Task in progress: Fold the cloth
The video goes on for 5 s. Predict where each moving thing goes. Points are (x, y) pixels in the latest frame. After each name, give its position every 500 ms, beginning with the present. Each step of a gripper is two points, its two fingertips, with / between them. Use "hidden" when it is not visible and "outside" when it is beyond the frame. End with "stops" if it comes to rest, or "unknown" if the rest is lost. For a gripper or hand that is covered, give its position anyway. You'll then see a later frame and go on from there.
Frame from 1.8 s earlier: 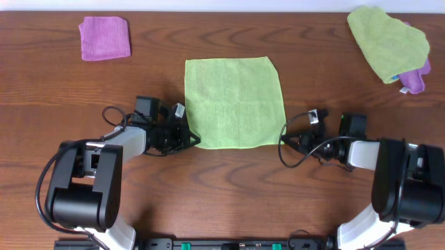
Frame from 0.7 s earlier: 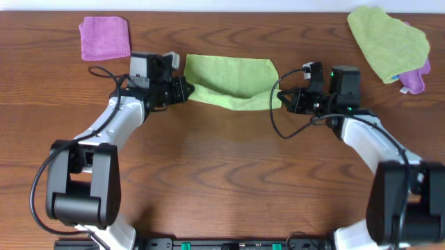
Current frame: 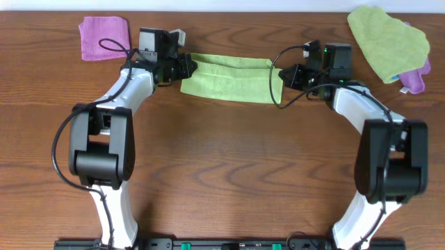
robot's left gripper: (197, 64)/(197, 64) (194, 52)/(194, 51) (194, 57)/(195, 57) (193, 62)/(194, 62) (182, 67)/(200, 65) (174, 44)/(190, 46) (180, 46)/(180, 46) (199, 58)/(200, 58) (197, 62)/(198, 63) (196, 66)/(197, 66) (196, 72)/(196, 72)
robot's right gripper: (280, 74)/(280, 74) (279, 69)/(279, 69) (279, 69)/(279, 69) (275, 75)/(276, 75) (267, 73)/(284, 80) (277, 66)/(293, 71) (310, 84)/(310, 84) (307, 82)/(307, 82) (307, 81)/(307, 81) (298, 80)/(311, 80) (280, 84)/(298, 85)

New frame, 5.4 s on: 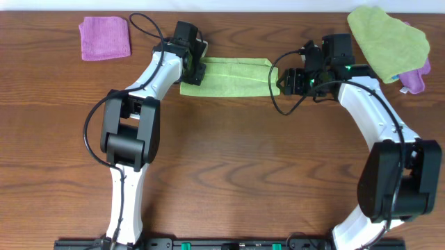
light green square cloth: (229, 77) (229, 77) (229, 77) (229, 77) (229, 77) (228, 77) (227, 76) (220, 76) (212, 76) stops
robot's left gripper: (195, 76)/(196, 77) (195, 76)/(196, 76) (195, 76)/(196, 76) (195, 76)/(196, 76) (195, 76)/(196, 76) (195, 76)/(196, 76) (195, 76)/(196, 76) (195, 76)/(196, 76) (195, 76)/(196, 76) (194, 75)/(195, 75) (174, 44)/(175, 45)
robot's right gripper: (278, 84)/(297, 85) (274, 89)/(290, 92) (279, 79)/(292, 85) (273, 81)/(285, 88) (262, 77)/(272, 83) (268, 81)/(268, 81) (265, 73)/(265, 73) (240, 66)/(240, 66) (223, 73)/(223, 73) stops

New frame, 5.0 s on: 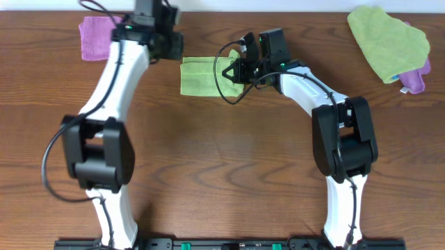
robot's left gripper: (174, 44)/(175, 45) (163, 41)/(164, 41) (162, 40)/(162, 41) (162, 40)/(162, 40) (162, 40)/(162, 40) (148, 39)/(148, 39) (139, 46)/(140, 46) (163, 58)/(163, 58) (170, 76)/(171, 76) (166, 95)/(179, 96) (172, 83)/(191, 81)
robot's right gripper: (223, 72)/(223, 72) (208, 70)/(208, 70) (198, 72)/(198, 72) (193, 71)/(193, 71) (183, 71)/(203, 71) (182, 71)/(201, 71) (242, 54)/(270, 56) (286, 58)/(325, 46) (347, 121)/(401, 111) (346, 166)/(398, 160) (340, 171)/(390, 166)

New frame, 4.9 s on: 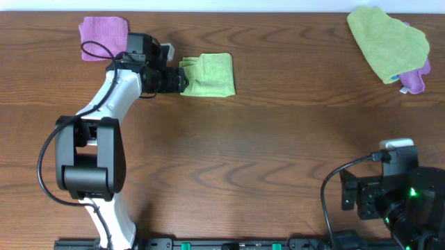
light green square cloth: (207, 75) (207, 75) (207, 75) (198, 62) (189, 48) (168, 30) (129, 23) (119, 24) (110, 22) stops
robot's left gripper: (169, 82)/(189, 82) (181, 84)/(199, 80) (184, 84)/(202, 79) (204, 86)/(204, 86) (201, 71)/(201, 71) (157, 25)/(158, 25) (111, 19)/(112, 19) (114, 21)/(115, 22) (98, 21)/(99, 22) (102, 29)/(103, 29) (65, 23)/(94, 35)
robot's right gripper: (341, 170)/(391, 164) (338, 172)/(387, 166) (337, 171)/(386, 167) (337, 173)/(386, 169) (337, 176)/(385, 172) (337, 176)/(386, 172) (337, 174)/(385, 174) (336, 170)/(382, 174) (332, 165)/(377, 171) stops

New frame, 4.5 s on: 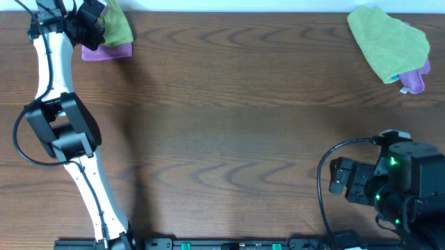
light green square cloth: (112, 25) (108, 25) (105, 26) (104, 26) (104, 26) (104, 26) (105, 26) (106, 26) (104, 26) stops
robot's left gripper: (102, 29)/(103, 29) (63, 24)/(93, 36) (66, 26)/(95, 33) (77, 31)/(103, 34) (84, 39)/(104, 41) (89, 39)/(100, 40) (97, 43)/(107, 44) (101, 41)/(101, 41) (92, 37)/(92, 37) (84, 36)/(85, 36) (66, 37)/(93, 40)
robot's right gripper: (332, 163)/(377, 172) (332, 162)/(376, 171) (332, 161)/(376, 171) (332, 159)/(376, 168) (332, 155)/(376, 164) (328, 149)/(371, 158) (328, 147)/(371, 156) (328, 147)/(371, 156) (328, 147)/(371, 156) (328, 146)/(371, 155) (328, 142)/(371, 151)

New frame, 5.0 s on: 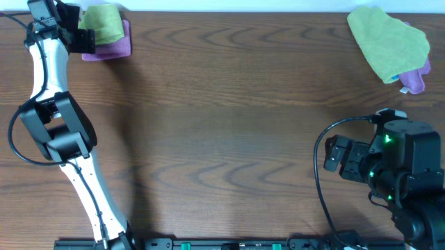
robot's left gripper: (66, 37)/(93, 40) (86, 12)/(86, 12) (100, 21)/(100, 21) (103, 39)/(103, 39) (100, 28)/(100, 28) (92, 11)/(93, 11) (105, 11)/(106, 11) (107, 19)/(108, 20) (96, 23)/(126, 33) (100, 27)/(145, 39) (100, 27)/(144, 39)
robot's right gripper: (328, 142)/(371, 151) (328, 142)/(371, 151) (328, 142)/(371, 151) (328, 141)/(371, 150) (328, 140)/(371, 150) (338, 148)/(384, 158) (375, 181)/(430, 194) (387, 185)/(444, 201) stops

